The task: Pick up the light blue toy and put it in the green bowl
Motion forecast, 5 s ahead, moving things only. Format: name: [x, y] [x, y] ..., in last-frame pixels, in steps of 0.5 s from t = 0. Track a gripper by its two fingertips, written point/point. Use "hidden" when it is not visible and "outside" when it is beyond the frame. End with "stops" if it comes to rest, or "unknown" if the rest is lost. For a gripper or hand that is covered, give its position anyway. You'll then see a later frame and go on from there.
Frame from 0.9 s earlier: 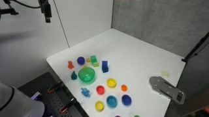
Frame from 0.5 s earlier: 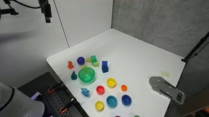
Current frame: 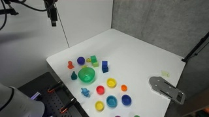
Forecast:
gripper: [53, 26]/[50, 18] [67, 36]/[64, 28] [81, 49]/[78, 40] [87, 65]/[84, 54] [87, 71]/[84, 60] [87, 75]/[84, 64] [89, 87]/[84, 75] [91, 94]/[87, 83] [91, 94]/[87, 84] [87, 93]/[84, 83] [86, 97]/[84, 86]

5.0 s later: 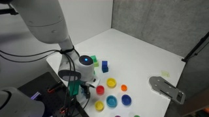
light blue toy: [85, 92] [85, 93] [86, 90] [87, 75] [87, 70] [88, 71] [90, 74] [96, 75] [97, 76] [96, 79] [95, 81]
green bowl: [87, 75] [87, 75] hidden [87, 75] [87, 75] [87, 75] [88, 75] [93, 77] [95, 77] stops
gripper: [86, 97]/[84, 86] [86, 96]/[85, 90] [88, 92]/[87, 89] [89, 78]/[88, 75] [88, 70]/[86, 68] [89, 73]/[87, 70] [91, 75]/[90, 72] [98, 77]/[96, 74] [100, 76]/[98, 73] [95, 73]/[90, 66] [90, 64]/[85, 57]

